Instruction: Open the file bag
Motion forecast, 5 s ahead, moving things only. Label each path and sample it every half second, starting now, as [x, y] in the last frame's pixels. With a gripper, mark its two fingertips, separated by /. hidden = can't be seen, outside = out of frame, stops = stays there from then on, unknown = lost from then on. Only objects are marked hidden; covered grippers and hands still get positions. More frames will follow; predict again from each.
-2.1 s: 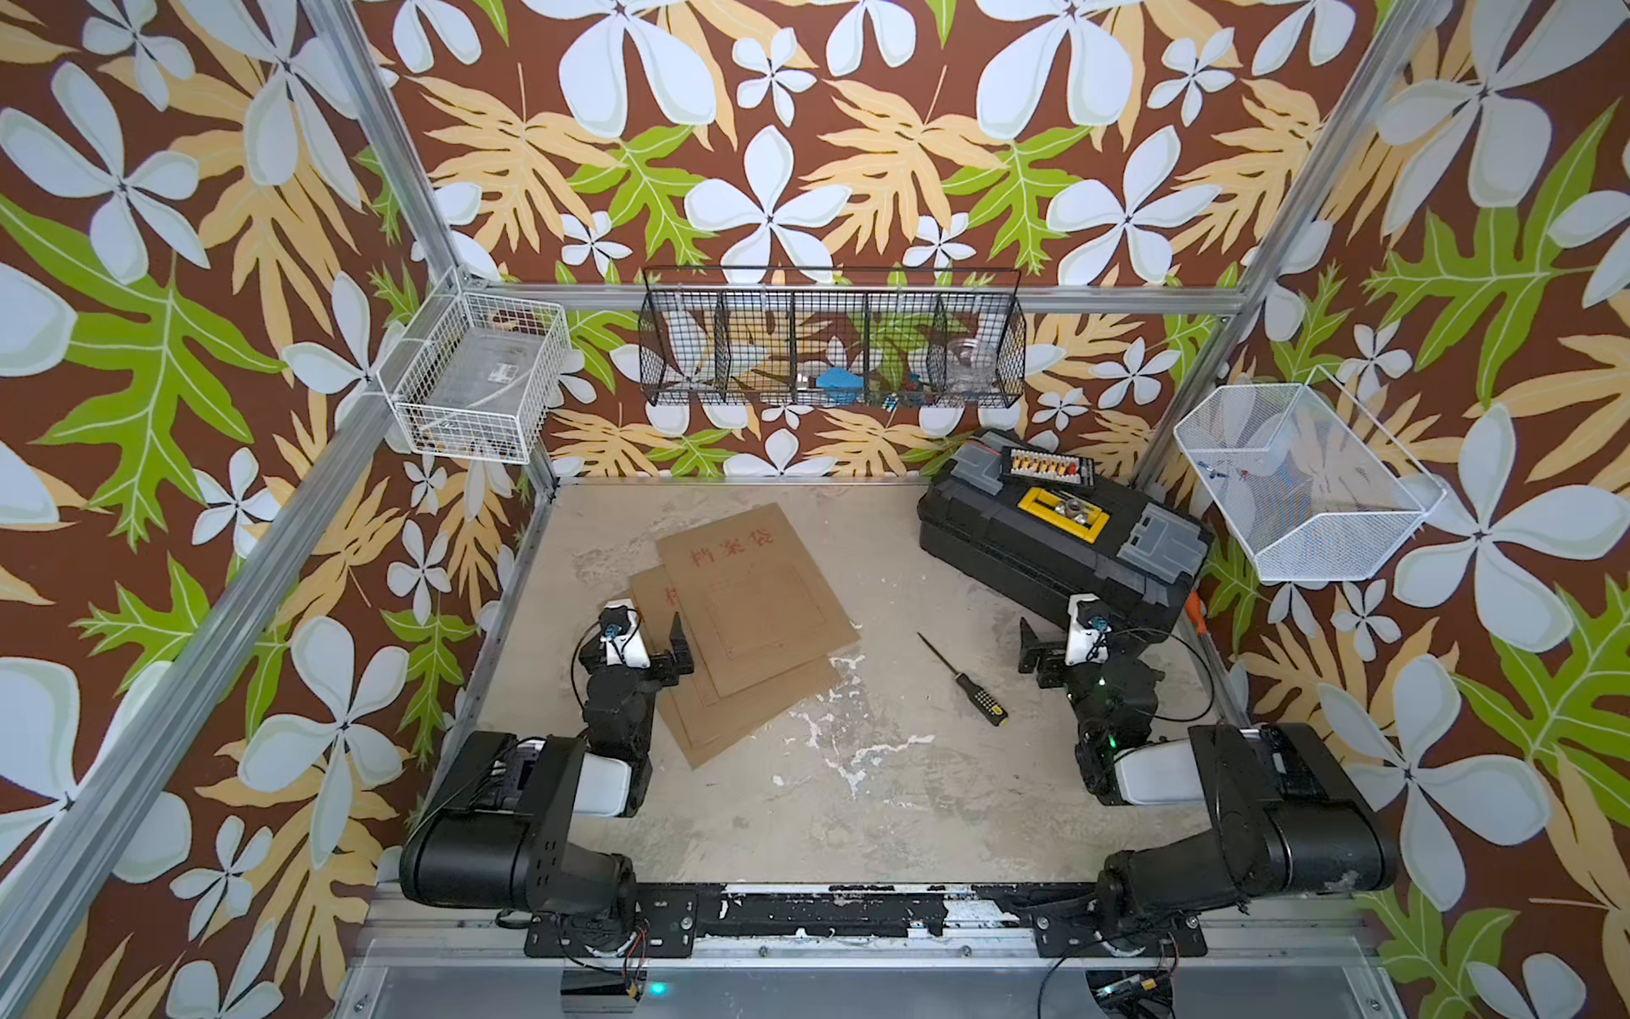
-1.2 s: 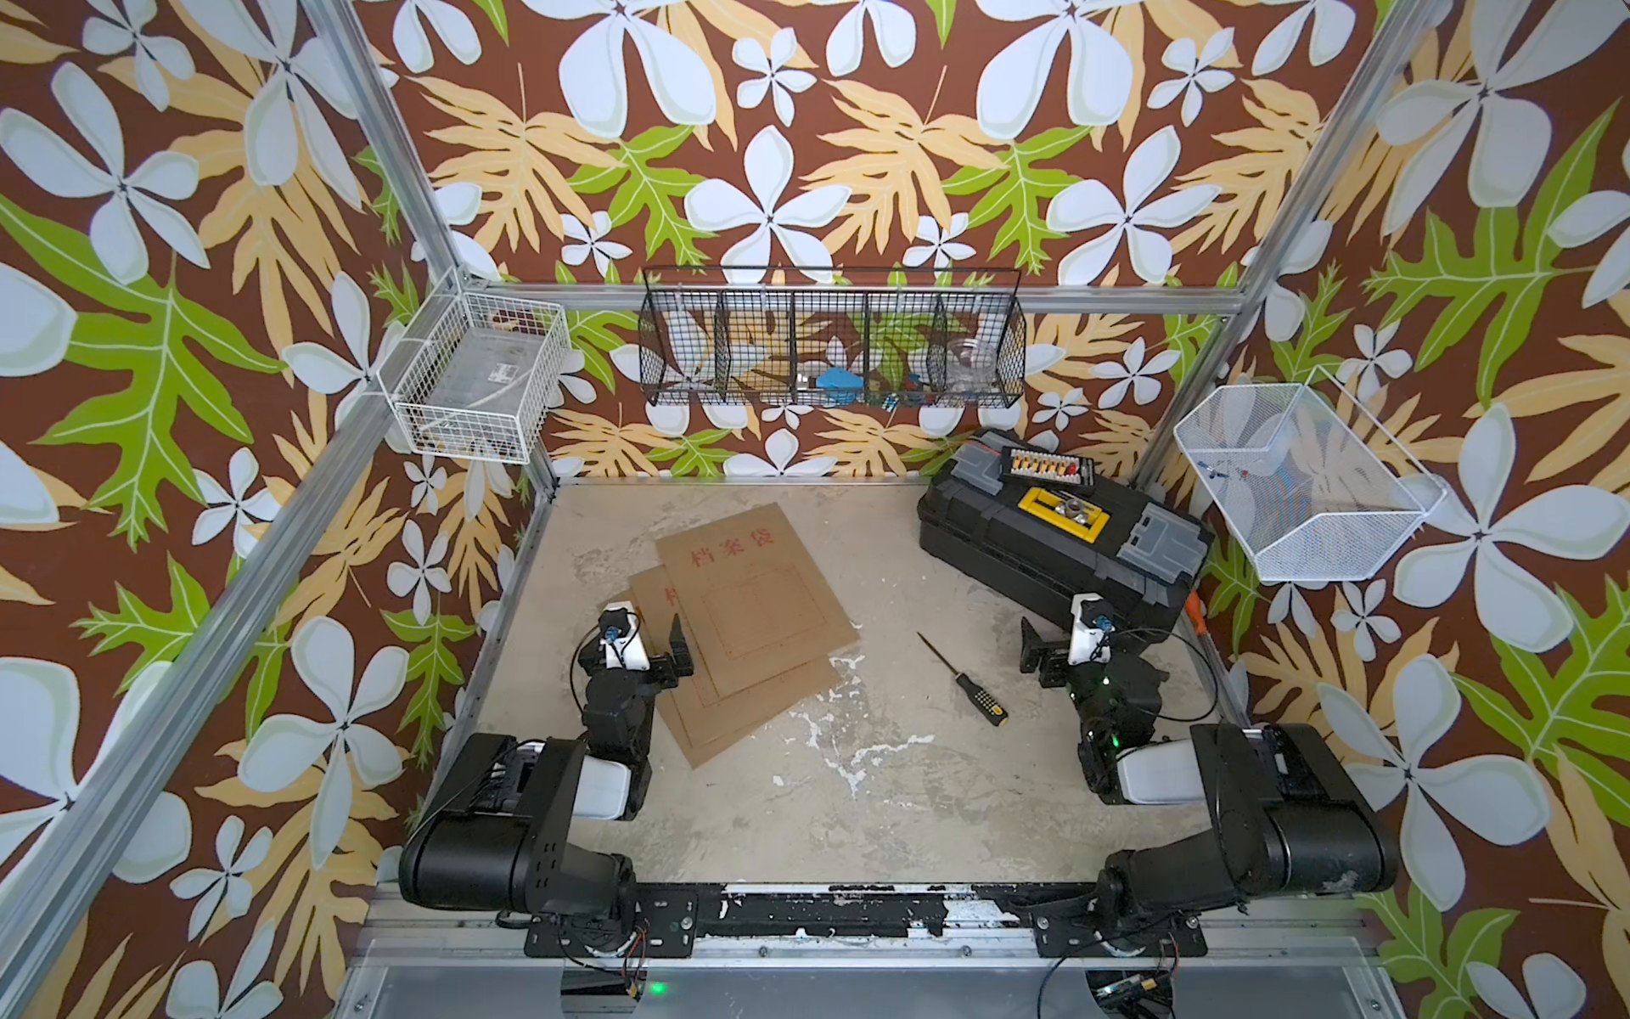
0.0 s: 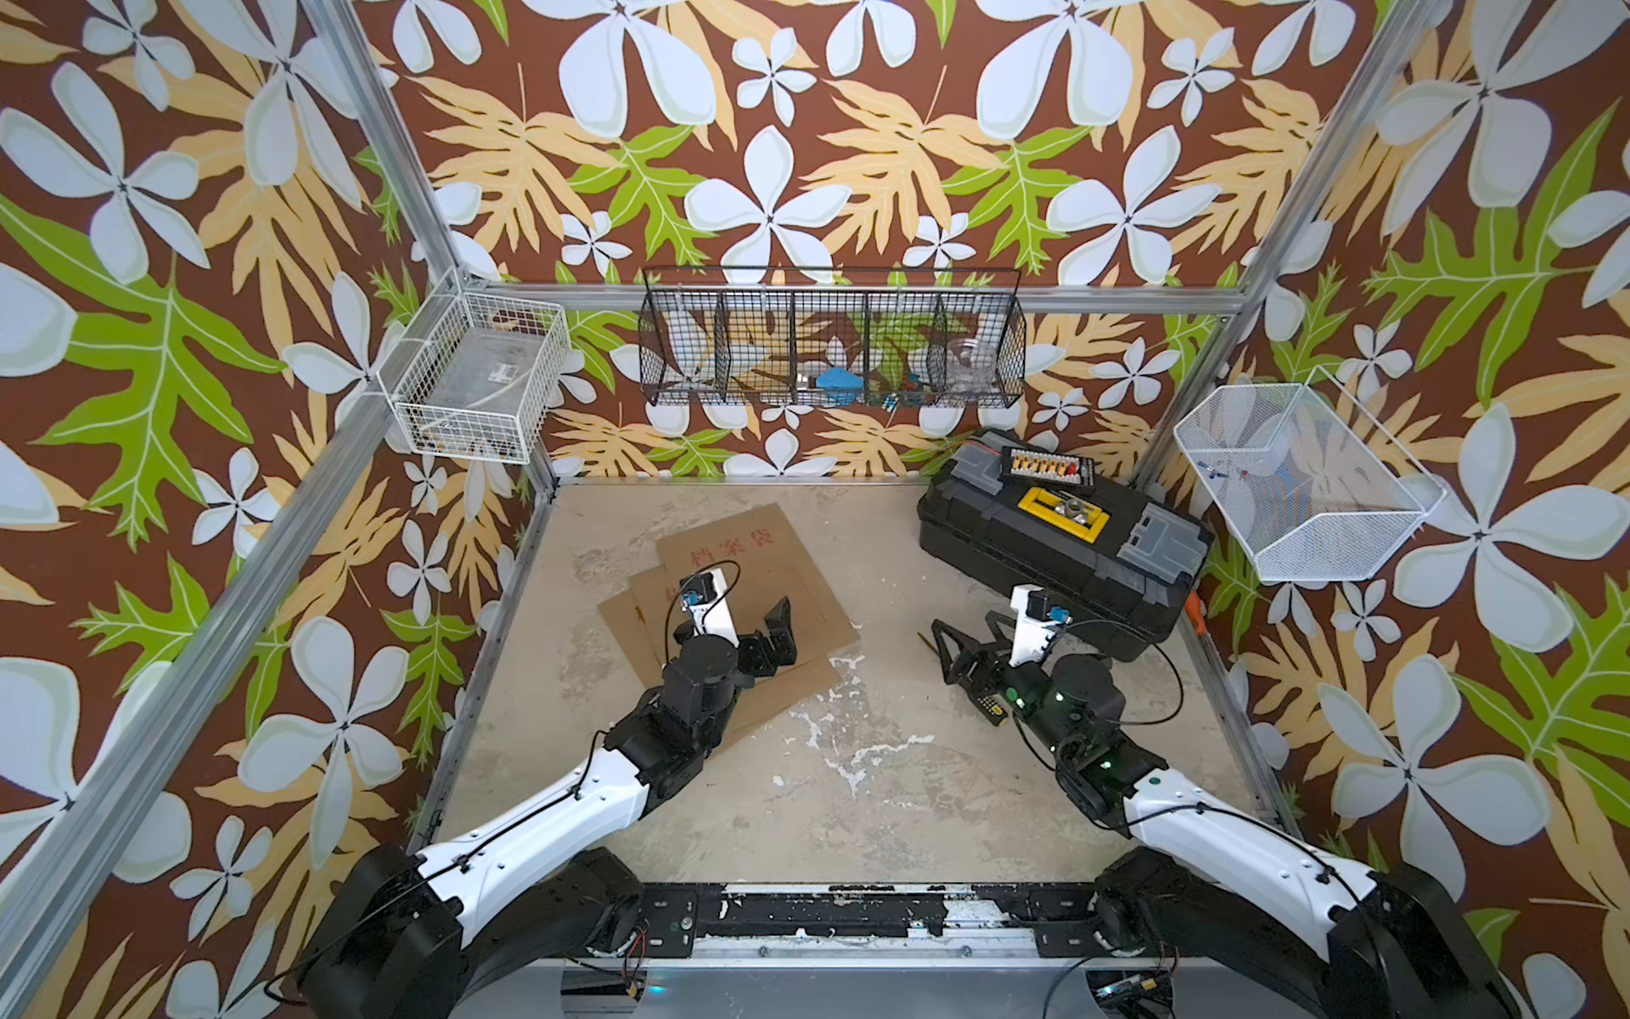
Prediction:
robot's left gripper: [721, 608]/[784, 601] [723, 630]/[780, 619] [690, 634]/[733, 610] [687, 636]/[723, 608] [687, 641]/[722, 613] [692, 638]/[728, 607] [704, 635]/[737, 605] [723, 618]/[745, 596] [728, 627]/[745, 609] [737, 616]/[738, 615] [719, 588]/[720, 588]
robot's right gripper: [936, 622]/[987, 615] [885, 613]/[935, 611] [810, 597]/[849, 590] [815, 598]/[850, 595] [821, 606]/[852, 604] [819, 618]/[846, 616] [829, 635]/[854, 633] [833, 645]/[858, 643] [840, 653]/[865, 652] [849, 654]/[876, 653] [880, 623]/[917, 617]

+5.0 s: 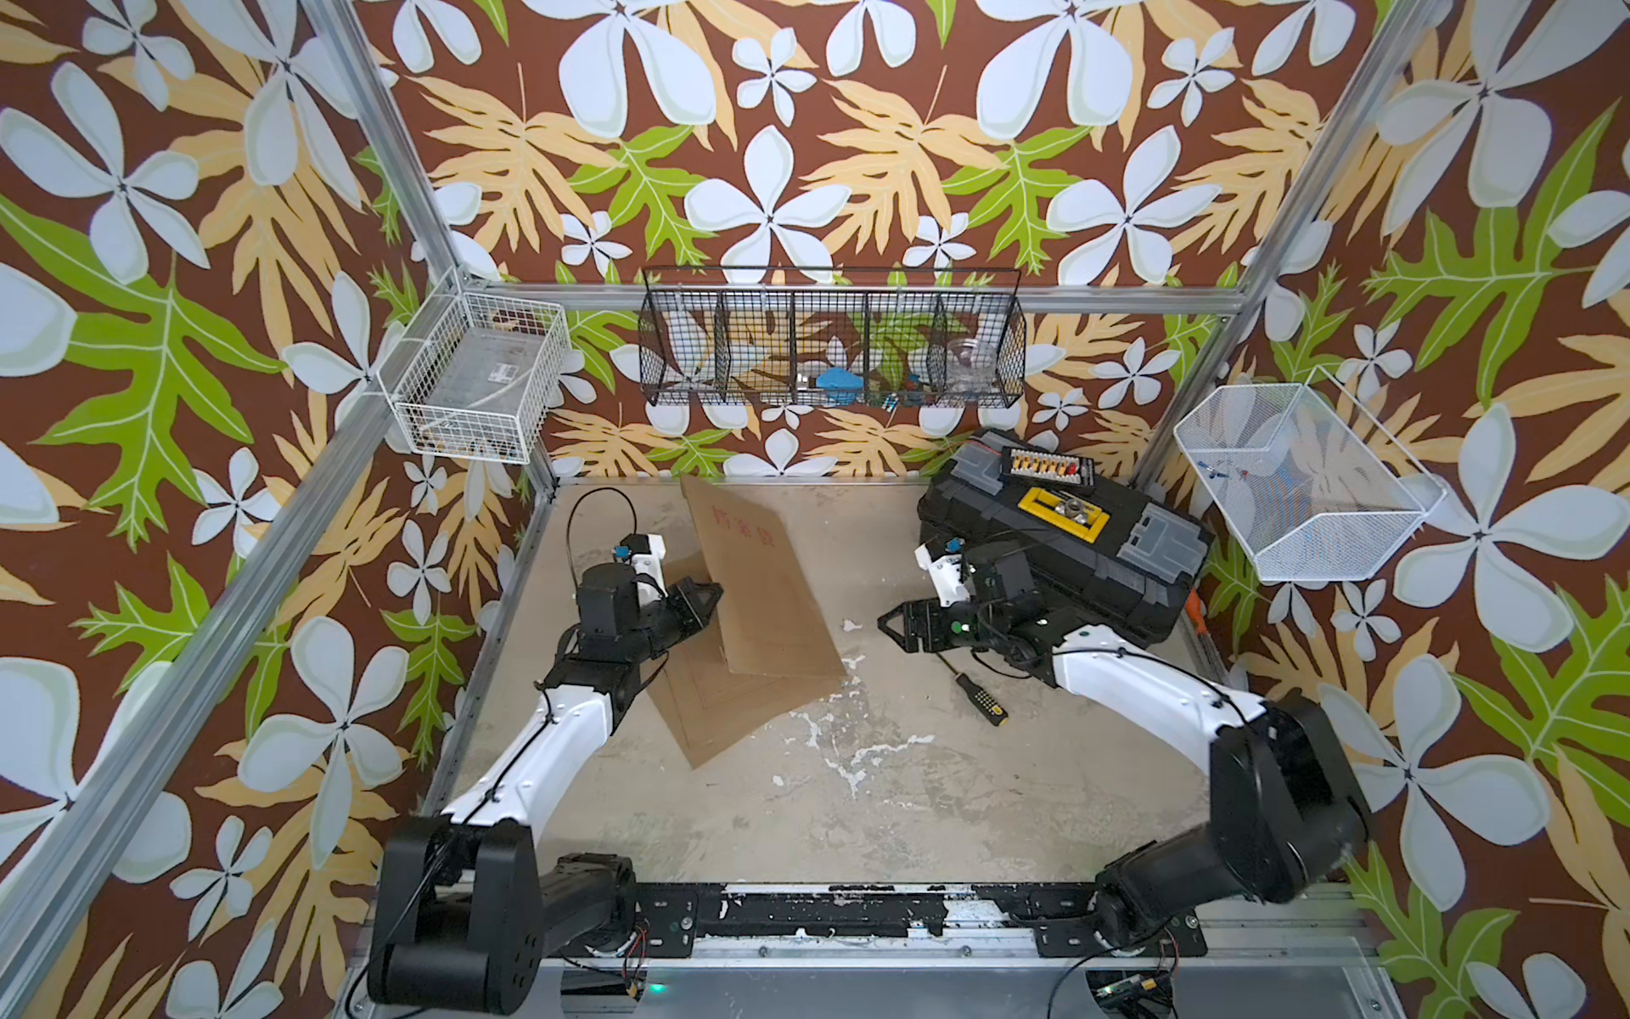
brown paper file bag: [759, 586] [754, 545] [800, 527] [848, 520] [858, 512] [868, 515] [879, 508] [920, 489] [939, 513] [950, 550] [940, 563]
robot's left gripper: [719, 589]/[720, 588] [718, 561]/[719, 561] [742, 560]/[743, 561] [759, 563]/[760, 564] [756, 565]/[756, 566] [757, 559]/[758, 560] [753, 541]/[754, 541] [709, 507]/[747, 521] [791, 548]/[848, 571] [843, 574]/[897, 605] [894, 605]/[947, 643]
robot's right gripper: [880, 623]/[917, 617] [931, 593]/[979, 584] [973, 570]/[996, 563] [959, 550]/[962, 532] [948, 511]/[943, 490] [985, 477]/[973, 451] [995, 471]/[990, 458] [995, 477]/[995, 475] [982, 488]/[983, 489] [981, 506]/[982, 508] [977, 520]/[978, 522]

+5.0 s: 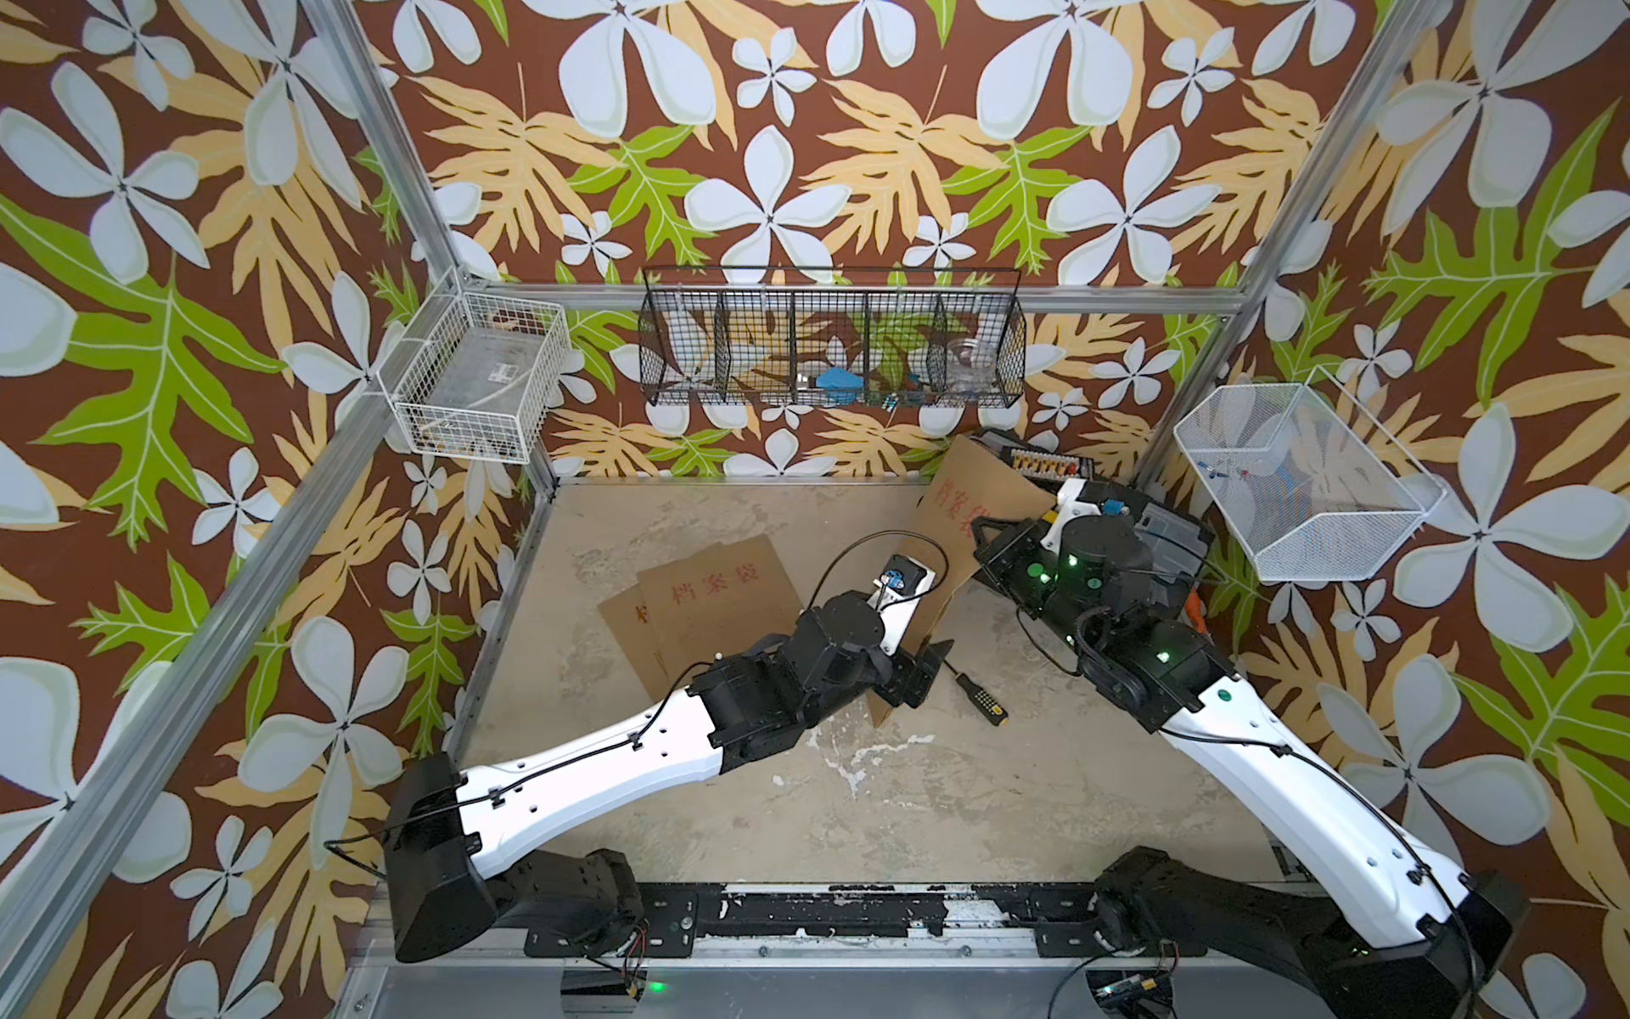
brown paper file bag: [940, 563] [925, 560] [922, 571] [917, 576] [881, 566] [879, 548] [886, 553] [927, 559] [936, 560] [933, 567] [914, 581]
robot's left gripper: [894, 605]/[947, 643] [893, 597]/[926, 617] [906, 610]/[910, 613] [884, 614]/[886, 615] [859, 595]/[861, 596] [847, 577]/[848, 578] [844, 587]/[845, 588] [850, 603]/[851, 604] [840, 581]/[841, 582] [840, 578]/[845, 586] [848, 553]/[853, 570]
robot's right gripper: [977, 520]/[978, 522] [969, 523]/[970, 525] [954, 527]/[956, 530] [967, 502]/[999, 539] [965, 554]/[1028, 556] [1008, 547]/[1056, 551] [1000, 545]/[1018, 529] [1017, 551]/[1017, 521] [1021, 548]/[1020, 529] [1012, 545]/[1012, 542] [994, 557]/[994, 555]

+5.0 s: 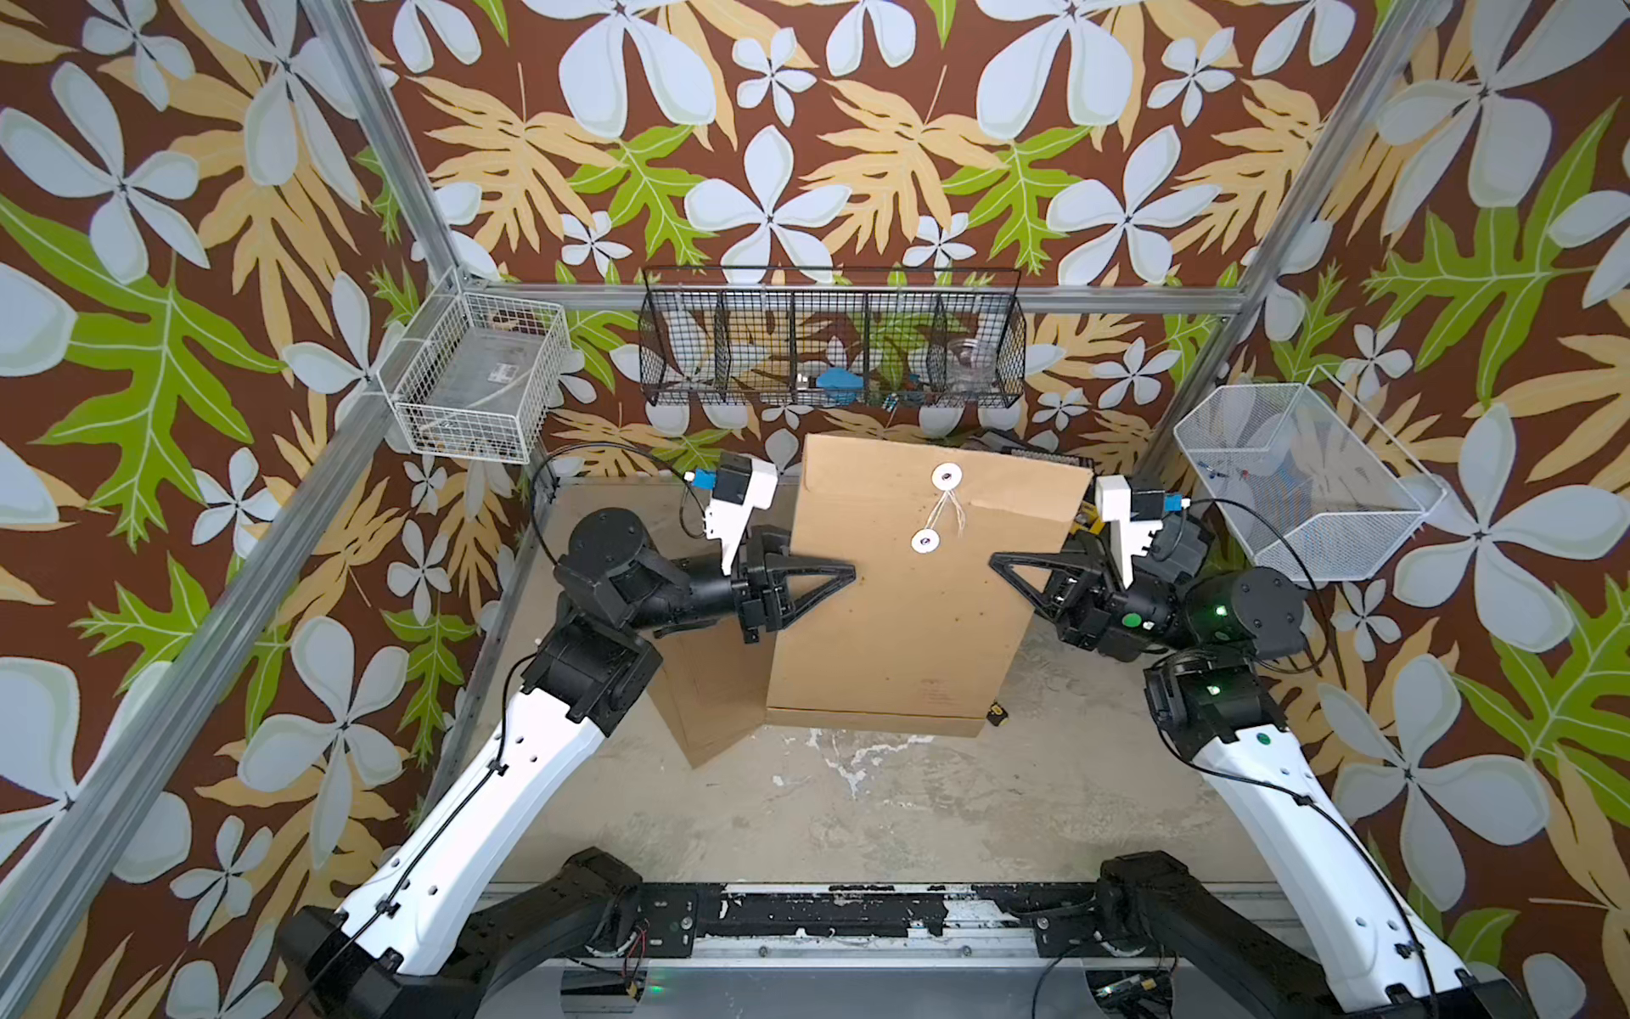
brown paper file bag: [914, 581] [909, 591] [909, 604] [862, 583] [836, 579] [828, 591] [834, 597] [835, 607] stops
robot's left gripper: [848, 553]/[853, 570] [847, 547]/[850, 561] [841, 562]/[841, 563] [832, 538]/[834, 540] [829, 543]/[831, 544] [835, 557]/[837, 559] [844, 564]/[846, 566] [855, 580]/[856, 582] stops
robot's right gripper: [994, 557]/[994, 555] [987, 560]/[987, 558] [992, 568]/[993, 553] [993, 545]/[1015, 522] [935, 567]/[950, 554] [918, 561]/[928, 552] [904, 553]/[914, 546] [903, 550]/[911, 543] [905, 550]/[909, 546] [904, 549]/[905, 549] [882, 566]/[883, 565]

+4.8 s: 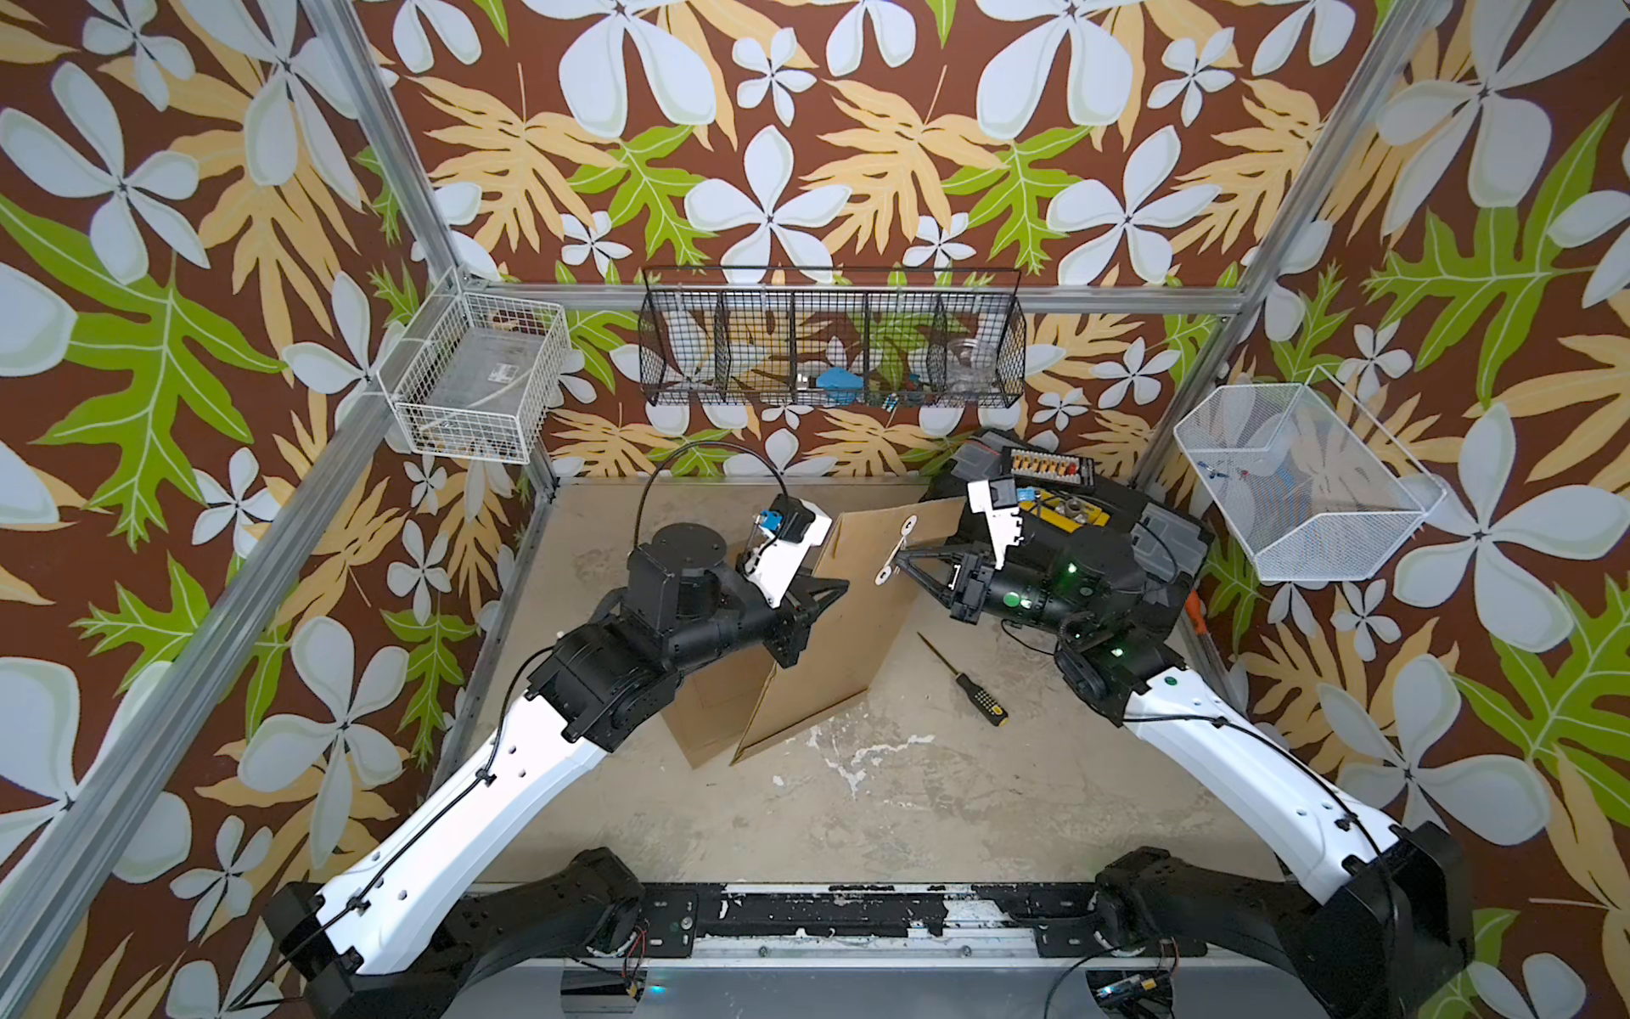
brown paper file bag: [830, 614] [825, 616] [815, 624] [807, 635] [807, 641] [809, 642] [832, 644] [852, 645] [858, 642] [855, 637] [847, 630]
robot's right gripper: [896, 557]/[897, 556] [878, 570]/[879, 569] [889, 568]/[890, 567] [902, 564]/[903, 563] [904, 560]/[906, 559] [930, 551]/[932, 551] [934, 552]/[935, 551] [946, 558]/[947, 557] [940, 570]/[942, 570] [930, 594]/[931, 593] [927, 595]/[928, 594]

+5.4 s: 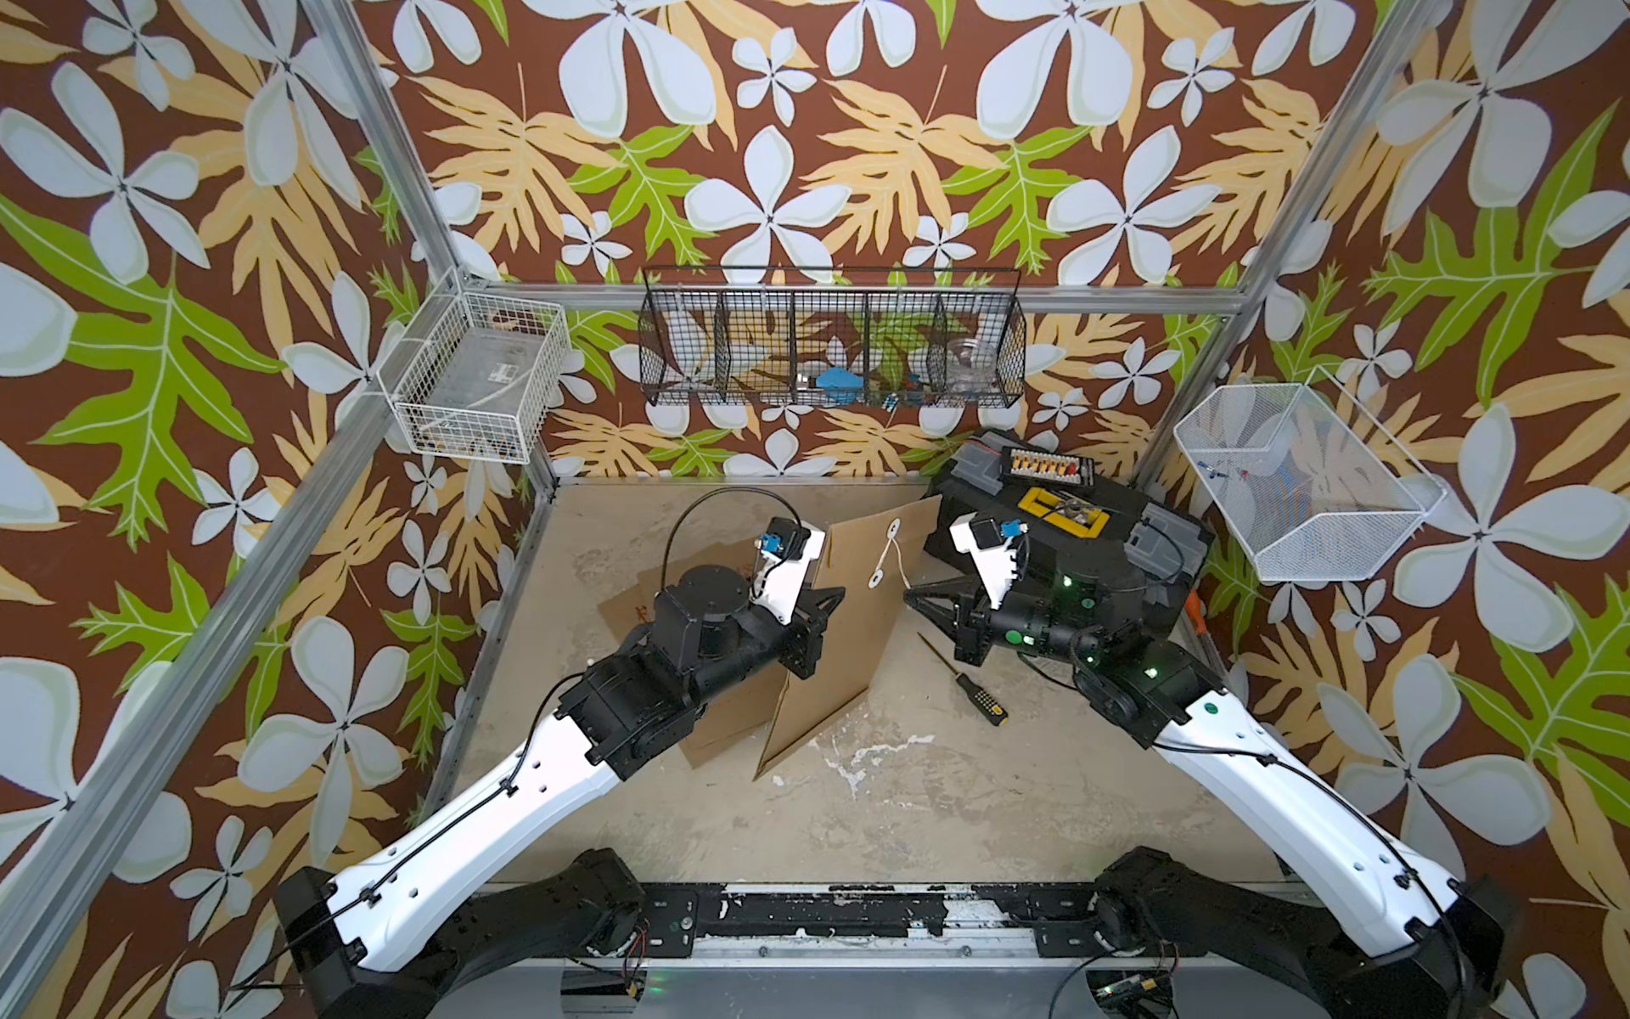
brown paper file bag: [840, 624] [839, 626] [840, 635] [842, 648] [843, 652] [847, 654] [851, 660] [868, 650] [880, 638] stops
robot's left gripper: [841, 592]/[842, 593] [838, 593]/[839, 594] [841, 592]/[843, 593] [857, 614]/[858, 615] [861, 618]/[863, 620] [865, 623]/[866, 624] [864, 629]/[866, 631] [865, 616]/[866, 617] [862, 602]/[863, 603] [853, 592]/[854, 593] [848, 587]/[849, 588]
robot's right gripper: [905, 595]/[906, 594] [878, 609]/[879, 607] [898, 584]/[899, 582] [911, 563]/[913, 562] [953, 545]/[955, 544] [976, 538]/[978, 537] [1004, 536]/[1006, 536] [975, 551]/[977, 550] [957, 565]/[959, 564] [947, 580]/[948, 579] [939, 603]/[940, 601]

